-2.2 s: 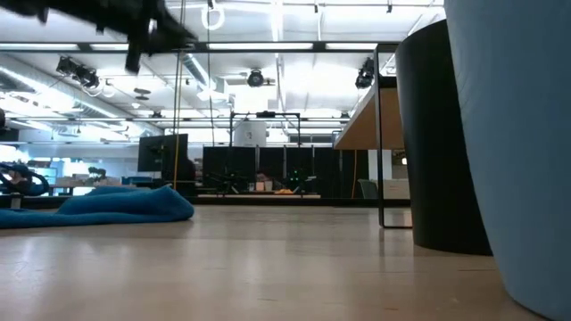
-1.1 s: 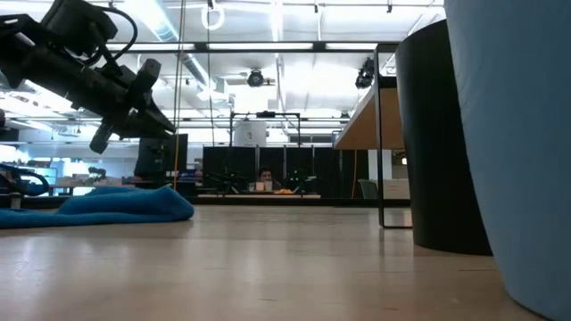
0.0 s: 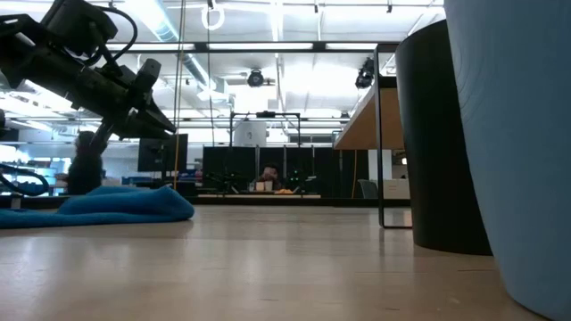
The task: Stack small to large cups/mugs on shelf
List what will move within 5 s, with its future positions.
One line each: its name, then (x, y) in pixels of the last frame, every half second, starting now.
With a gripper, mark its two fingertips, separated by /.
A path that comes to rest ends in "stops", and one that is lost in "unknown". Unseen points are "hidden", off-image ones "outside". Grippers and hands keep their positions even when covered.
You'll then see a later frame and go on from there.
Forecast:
clear glass mug: hidden hidden hidden hidden hidden hidden hidden (413, 9) (442, 33) hidden hidden
robot's right gripper: outside outside outside outside outside outside outside outside (460, 18)/(460, 18) (446, 43)/(446, 43) (441, 53)/(441, 53)

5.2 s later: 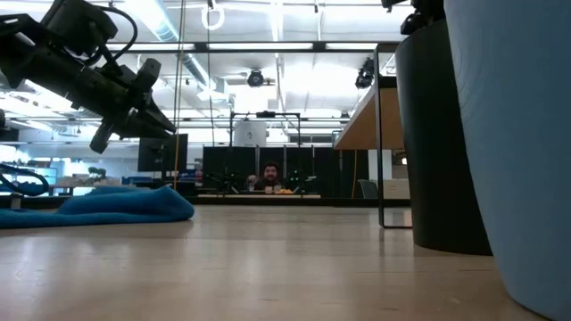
robot's right gripper: (441, 53)/(441, 53) (443, 51)/(441, 53) (444, 50)/(440, 54) (429, 27)/(425, 34) outside outside outside outside outside outside outside

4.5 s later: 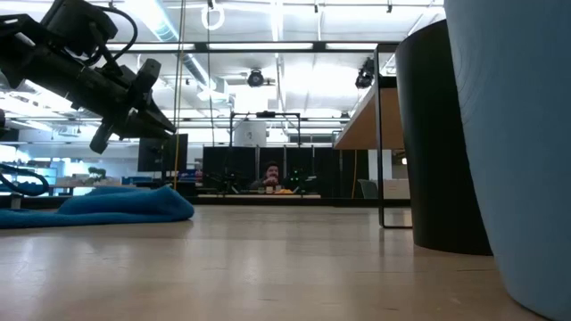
light blue cup: (531, 143) (531, 143) (535, 140) (551, 128) hidden hidden (351, 13) (383, 32) (398, 50) (406, 65) hidden
robot's right gripper: outside outside outside outside outside outside (389, 25)/(389, 26) (406, 6)/(406, 6) (416, 38)/(416, 38) (419, 51)/(419, 51) (436, 58)/(436, 58)

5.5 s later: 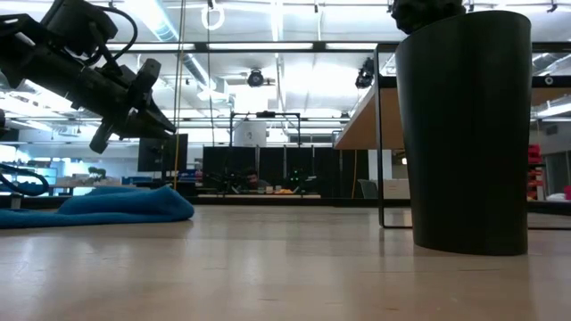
robot's right gripper: (438, 62)/(438, 62) (435, 68)/(435, 68) (433, 66)/(437, 69) (426, 65)/(432, 69) (429, 65)/(434, 68) (431, 58)/(437, 61) (434, 2)/(440, 9) outside outside outside outside

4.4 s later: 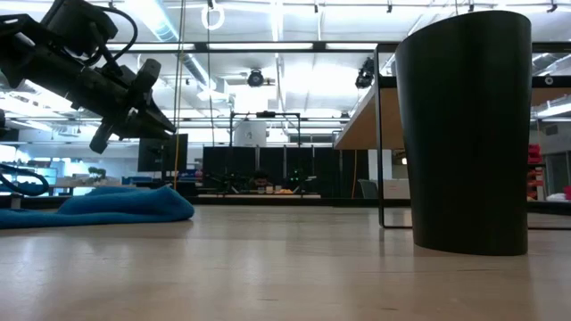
black cup: (466, 133) (466, 133) (466, 133) (463, 133) (458, 133) (453, 133) (451, 133) (471, 121) (388, 14) (378, 30) (367, 46)
robot's right gripper: outside outside outside (526, 24)/(539, 31) outside/(502, 9) (465, 18)/(478, 26) (478, 53)/(492, 61) (487, 54)/(488, 55) outside outside (364, 46)/(364, 46)

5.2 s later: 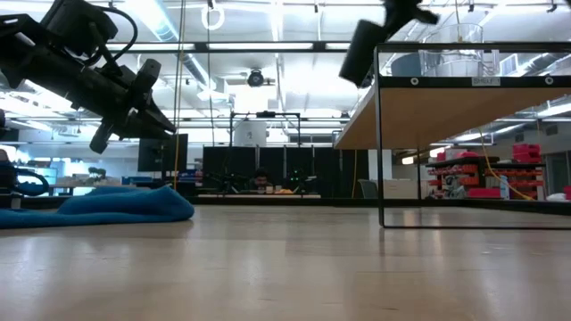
black cup: (363, 53) (380, 61) (397, 70) (404, 74) (403, 78) (402, 83) stops
robot's right gripper: (387, 36)/(387, 36) (437, 43)/(437, 43) (428, 63)/(428, 63) (423, 70)/(423, 70) (422, 71)/(422, 71) (420, 75)/(420, 75) (418, 75)/(422, 76) (416, 74)/(423, 76) (409, 73)/(416, 76) (407, 64)/(414, 66) (403, 16)/(409, 20)

